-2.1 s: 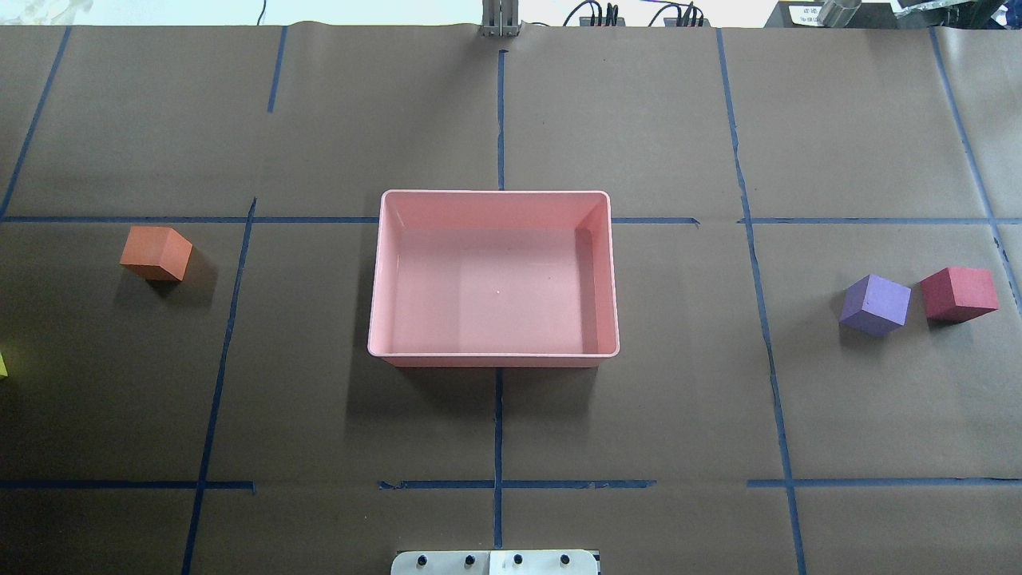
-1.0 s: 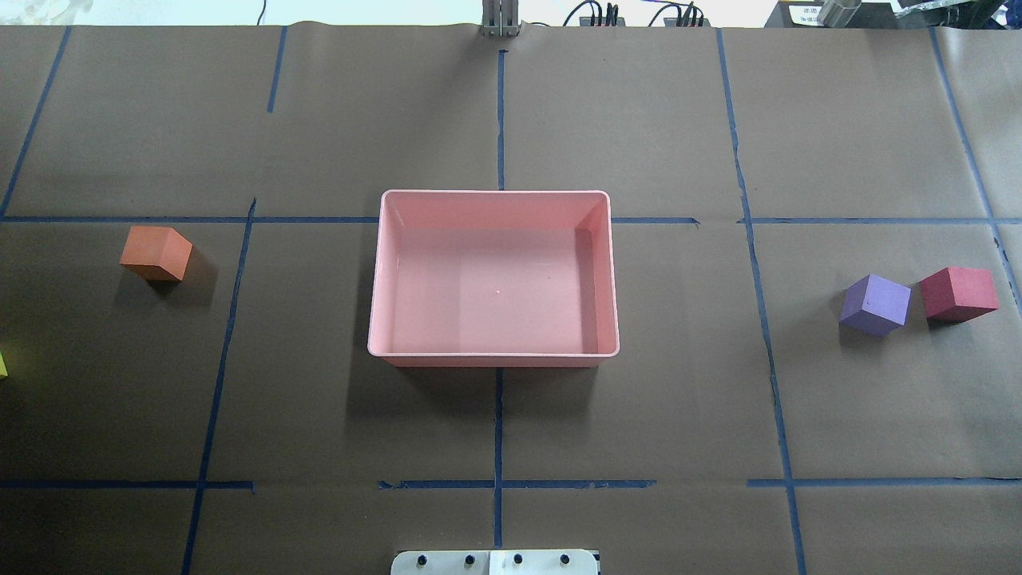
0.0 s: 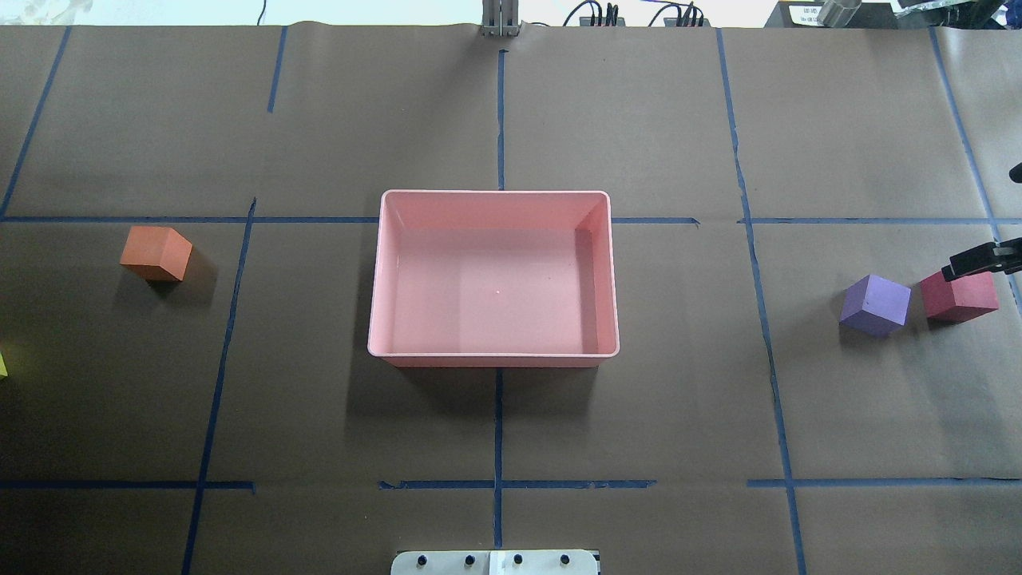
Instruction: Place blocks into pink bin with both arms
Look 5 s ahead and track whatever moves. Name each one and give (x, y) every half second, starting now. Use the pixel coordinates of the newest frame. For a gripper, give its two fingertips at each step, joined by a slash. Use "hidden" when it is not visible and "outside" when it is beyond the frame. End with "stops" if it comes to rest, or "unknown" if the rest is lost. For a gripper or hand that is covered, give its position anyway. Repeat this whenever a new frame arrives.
red block: (958, 294) (958, 294) (954, 292) (950, 261) (900, 235) (847, 209) (696, 250) (608, 280) (594, 291) (580, 303) (577, 305)
robot's right gripper: (948, 273)/(1003, 267) (939, 290)/(995, 282) (931, 293)/(971, 286) (925, 263)/(962, 256) (924, 224)/(963, 218) (831, 196)/(874, 195) (662, 234)/(707, 240) (558, 274)/(604, 281) (531, 274)/(595, 282) (571, 229)/(640, 231) (688, 170)/(755, 163)

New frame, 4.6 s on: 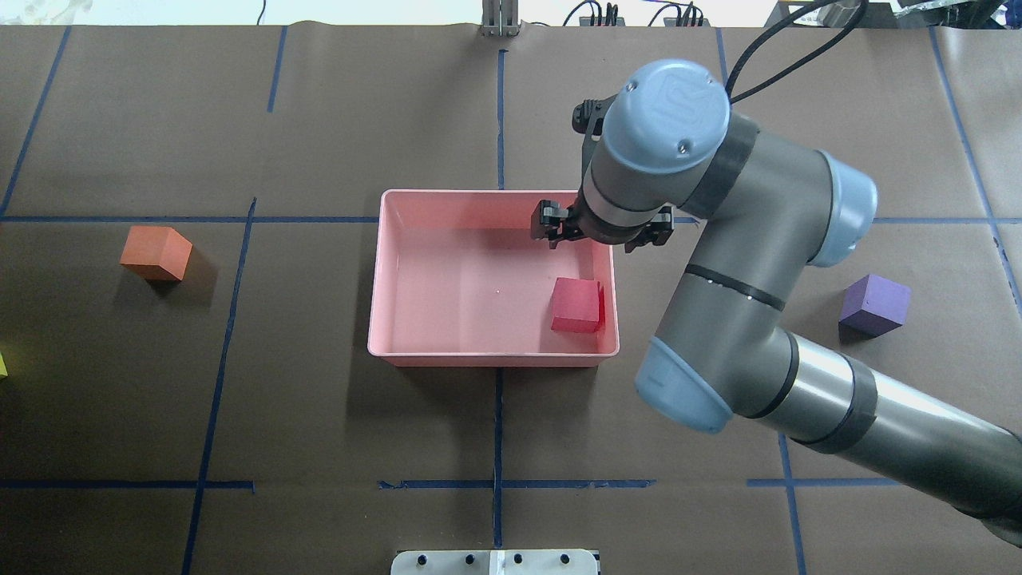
orange block: (156, 252) (156, 252) (156, 252) (156, 252) (158, 253) (175, 236) (228, 186) (332, 173) (422, 227) (460, 289) (460, 289)
robot's left gripper: outside outside/(24, 232) (69, 243)/(129, 244) (109, 255)/(167, 253) (132, 269)/(187, 269) (167, 256)/(201, 256) (207, 200)/(243, 197) (324, 192)/(364, 184) (418, 258)/(468, 253) (418, 286)/(485, 284) (413, 288)/(480, 286)
robot's right gripper: (591, 214)/(660, 214) (724, 162)/(790, 152) (856, 170)/(914, 149) (878, 177)/(936, 155) (878, 178)/(937, 156) (879, 178)/(937, 157) (886, 186)/(945, 166) (916, 220)/(973, 196) (941, 262)/(990, 232) (912, 294)/(957, 263) (895, 288)/(954, 281)

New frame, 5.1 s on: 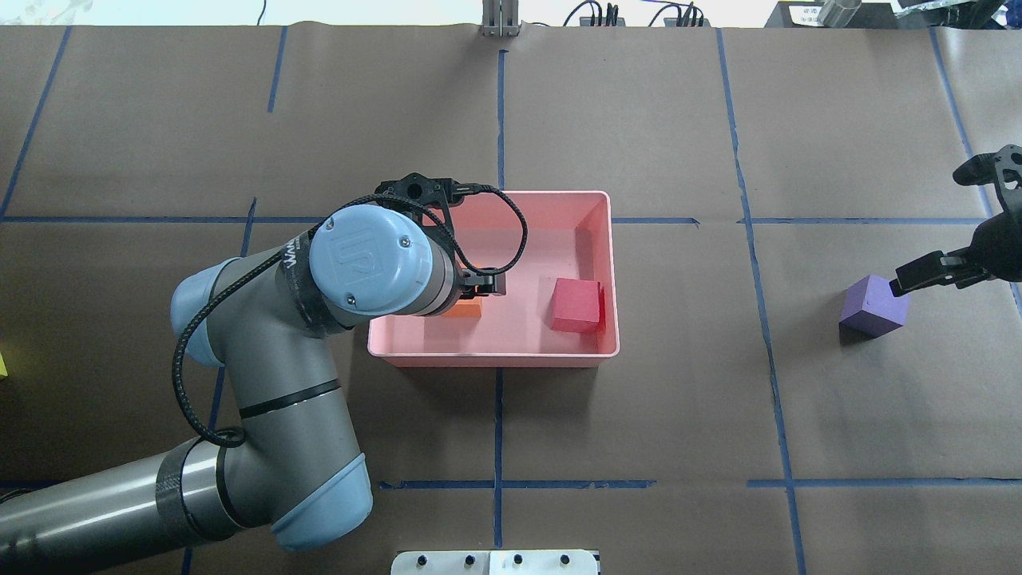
purple block: (875, 305) (875, 305) (875, 305) (877, 306) (884, 308) (878, 300) (832, 269) (742, 241) (631, 249) (552, 266) (532, 276)
robot's left gripper: (413, 288)/(480, 286) (415, 288)/(482, 286) (414, 288)/(481, 286) (414, 288)/(481, 286) (414, 289)/(481, 287) (414, 289)/(481, 287) (404, 286)/(471, 291) (316, 244)/(379, 263) (170, 191)/(225, 222) (69, 187)/(120, 221) (9, 235)/(61, 266)
robot's right gripper: (896, 283)/(958, 283) (881, 277)/(946, 299) (858, 292)/(922, 313) (856, 304)/(921, 322) (861, 305)/(917, 318) (857, 297)/(901, 306) (812, 267)/(853, 275) (704, 230)/(747, 237) (588, 240)/(632, 248) (504, 259)/(562, 272) (532, 238)/(598, 247)

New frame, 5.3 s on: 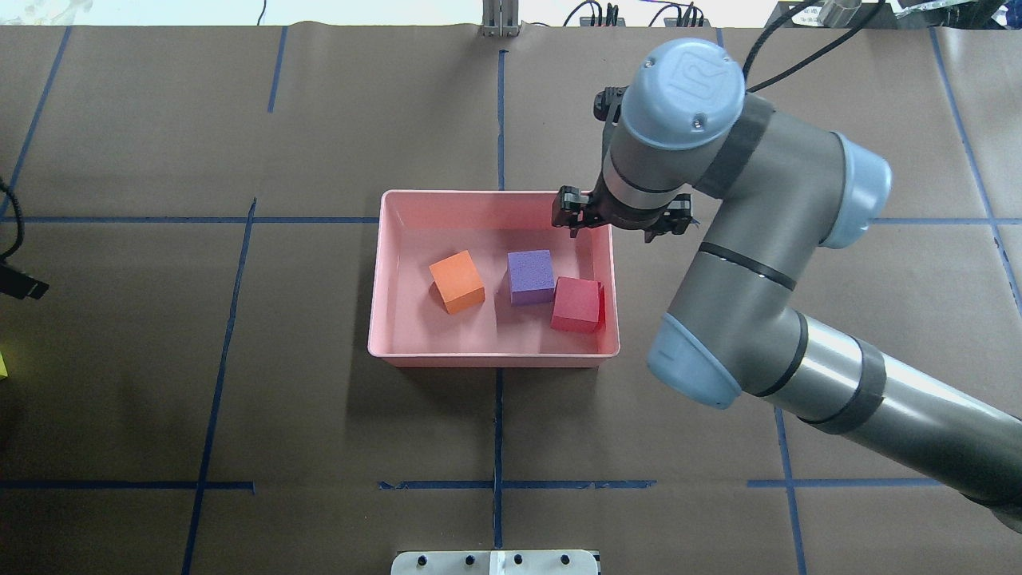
yellow block: (2, 364) (2, 364) (2, 364) (2, 364) (2, 364) (2, 361) (2, 361) (2, 361) (8, 313) (20, 252) (77, 177)
robot's left gripper: outside/(27, 297) outside outside outside outside outside outside outside outside (5, 242)/(28, 266) (67, 167)/(100, 182)
robot's right gripper: (582, 229)/(650, 233) (605, 229)/(673, 231) (611, 230)/(679, 232) (616, 230)/(684, 232) (620, 231)/(688, 233) (624, 233)/(692, 236) (626, 234)/(694, 237) (628, 235)/(696, 238) (633, 230)/(702, 230) (687, 212)/(756, 205) (817, 190)/(883, 173)

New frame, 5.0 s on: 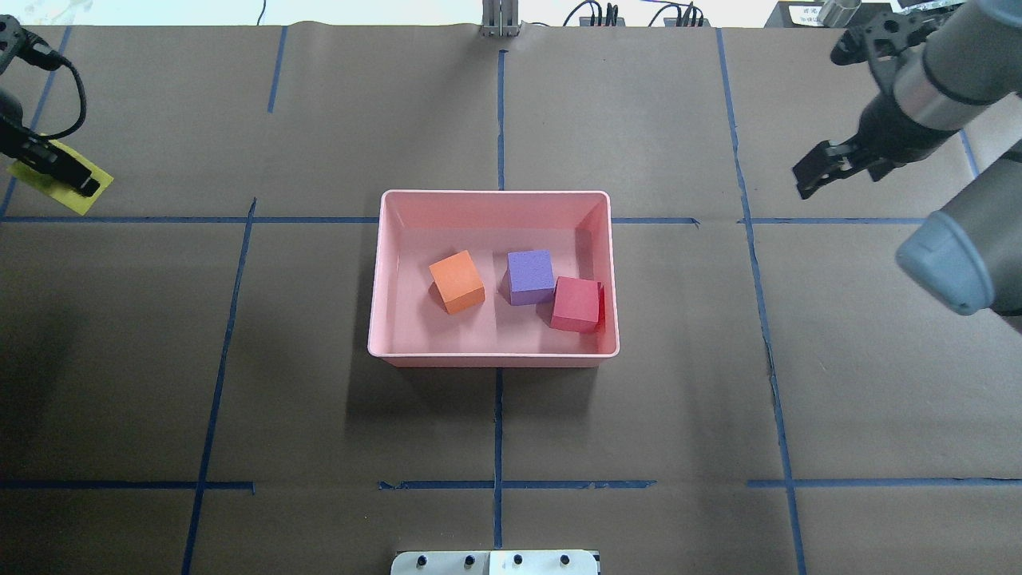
yellow block: (62, 176) (221, 188) (390, 258) (504, 324) stops
robot's left gripper: (59, 172)/(92, 189) (209, 187)/(251, 190) (380, 265)/(429, 257) (435, 290)/(502, 275) (348, 271)/(420, 269) (146, 185)/(214, 204) outside outside outside stops
robot's right gripper: (801, 192)/(868, 175) (965, 198)/outside outside outside outside outside outside outside stops

